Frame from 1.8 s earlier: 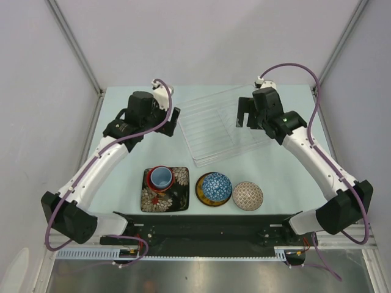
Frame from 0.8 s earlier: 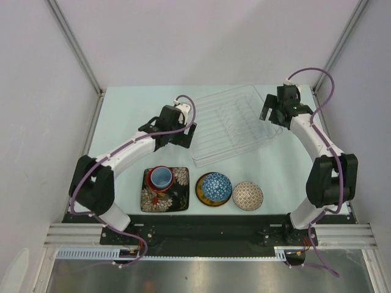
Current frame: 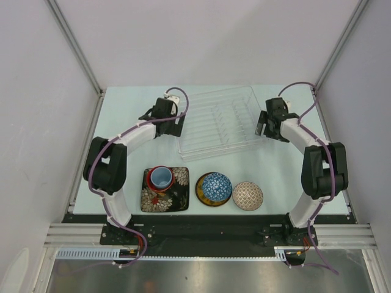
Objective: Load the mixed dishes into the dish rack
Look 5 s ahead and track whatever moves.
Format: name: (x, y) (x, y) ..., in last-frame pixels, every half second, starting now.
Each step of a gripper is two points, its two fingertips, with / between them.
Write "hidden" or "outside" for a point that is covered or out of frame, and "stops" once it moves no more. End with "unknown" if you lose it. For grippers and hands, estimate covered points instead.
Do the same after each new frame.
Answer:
robot's left gripper: (160, 126)/(178, 131) (159, 122)/(176, 127) (165, 111)/(182, 116) (167, 102)/(184, 107) (137, 114)/(158, 120) (118, 140)/(141, 144) (110, 144)/(132, 145) (112, 145)/(134, 146) (114, 147)/(135, 148) stops
robot's right gripper: (261, 135)/(281, 139) (247, 144)/(267, 148) (242, 146)/(262, 150) (244, 141)/(264, 145) (206, 147)/(227, 144) (152, 171)/(171, 160) (153, 176)/(171, 166) (155, 178)/(172, 168) (156, 183)/(173, 173) (156, 180)/(173, 168) (152, 182)/(168, 170)

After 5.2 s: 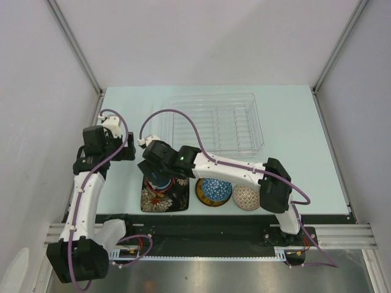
light blue cup: (159, 179) (159, 179) (159, 179) (159, 180) (158, 182) (158, 183) (158, 184) (157, 184) (158, 172) (176, 139) (172, 127)
robot's left gripper: (113, 149)/(134, 150) (113, 149)/(134, 150) (113, 149)/(134, 150) (113, 149)/(134, 150) (114, 150)/(135, 150) (114, 150)/(135, 151) (114, 150)/(135, 151) (113, 150)/(134, 151) (116, 146)/(137, 146) (145, 126)/(155, 126) (158, 122)/(156, 121)
robot's right gripper: (152, 183)/(168, 171) (153, 181)/(168, 170) (154, 181)/(170, 169) (154, 181)/(169, 170) (153, 186)/(168, 174) (153, 188)/(167, 176) (156, 184)/(166, 176) (164, 179)/(164, 179) (161, 164)/(161, 164) (202, 126)/(202, 126) (180, 125)/(180, 125)

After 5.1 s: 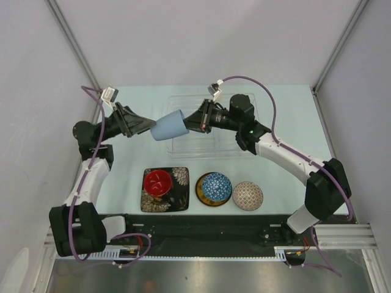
light blue cup: (170, 126) (164, 122) (162, 116) (171, 102) (190, 114) (186, 120) (185, 122) (185, 124) stops
robot's left gripper: (158, 123)/(156, 121) (162, 127)/(158, 126) (162, 124)/(160, 123) (167, 101)/(177, 102) (181, 103)/(193, 110) (178, 121)/(188, 129) (179, 120)/(190, 127) (177, 119)/(189, 127) (174, 115)/(189, 126) (162, 99)/(181, 109) (126, 129)/(146, 133)
robot's right gripper: (179, 124)/(179, 124) (171, 122)/(171, 122) (169, 123)/(170, 125) (223, 112)/(237, 120) (253, 112)/(270, 120) (253, 117)/(269, 126) (251, 118)/(267, 126) (248, 120)/(264, 127) (247, 121)/(263, 129) (207, 155)/(226, 154) (162, 176)/(179, 167)

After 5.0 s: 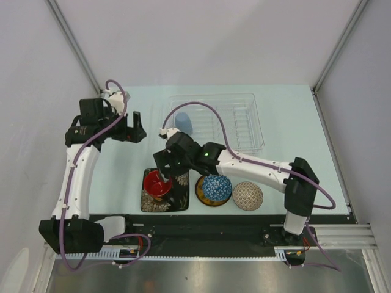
black skull mug with red interior: (159, 185) (160, 186) (165, 182) (180, 149) (190, 105) (182, 99) (172, 96) (170, 94) (168, 92) (158, 86) (154, 87)
robot's left gripper: (126, 130)/(145, 134) (122, 129)/(142, 133) (125, 130)/(144, 135) (122, 113)/(138, 115) (152, 123)/(156, 127) (166, 124)/(170, 129) (172, 121)/(177, 124) (174, 119)/(177, 120) (175, 119)/(175, 119) (169, 120)/(169, 119) (160, 110)/(162, 111)
robot's right gripper: (160, 177)/(178, 167) (164, 187)/(176, 178) (171, 179)/(172, 179) (198, 136)/(198, 136) (198, 107)/(198, 107) (184, 101)/(184, 102) (177, 102)/(176, 103) (172, 102)/(172, 102) (169, 98)/(168, 99) (171, 97)/(170, 104) (219, 98)/(222, 107)

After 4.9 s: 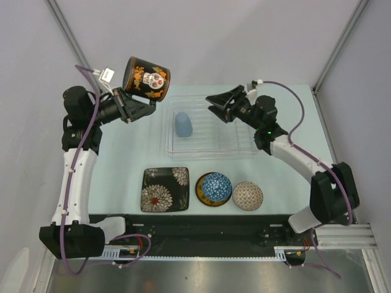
light blue cup: (183, 125) (183, 125) hidden hidden (181, 125) hidden hidden (179, 129) stops
black skull mug with red interior: (147, 80) (181, 110) (193, 123) (195, 132) (195, 135) (194, 137) (193, 138) (193, 138) (193, 138) (191, 139) (187, 142)
robot's left gripper: (154, 107)/(156, 107) (178, 133)/(180, 134) (183, 140)/(185, 141) (182, 145)/(184, 147) (182, 147)/(184, 149) (182, 140)/(189, 150) (180, 133)/(189, 147) (208, 116)/(217, 129) (213, 116)/(221, 125) (205, 122)/(212, 130) (203, 125)/(208, 131)
robot's right gripper: (207, 97)/(210, 106) (263, 94)/(268, 101) (262, 107)/(267, 116) (262, 108)/(267, 116) (262, 107)/(266, 116) (262, 107)/(267, 116) (262, 107)/(267, 116) (263, 108)/(269, 117) (263, 114)/(269, 122) stops

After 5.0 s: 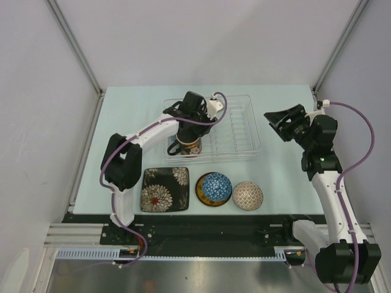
blue patterned bowl: (216, 187) (216, 187) (216, 187) (216, 187) (216, 187) (216, 187) (215, 186) (218, 162) (235, 106) (244, 98) (244, 106)
robot's left gripper: (203, 125)/(208, 132) (195, 125)/(206, 139) (186, 107)/(201, 122) (148, 109)/(167, 120) (142, 119)/(161, 127) (141, 119)/(159, 126) (139, 118)/(158, 126) (139, 117)/(157, 125) (138, 118)/(157, 126) (135, 122)/(154, 129) (135, 122)/(154, 129)
robot's right gripper: (266, 114)/(271, 122) (265, 119)/(271, 127) (225, 169)/(235, 168) (228, 176)/(238, 174) (225, 179)/(234, 176) (222, 182)/(229, 179) (225, 183)/(226, 182) (223, 157)/(223, 157) (250, 103)/(250, 103) (255, 90)/(255, 90) (252, 102)/(252, 102)

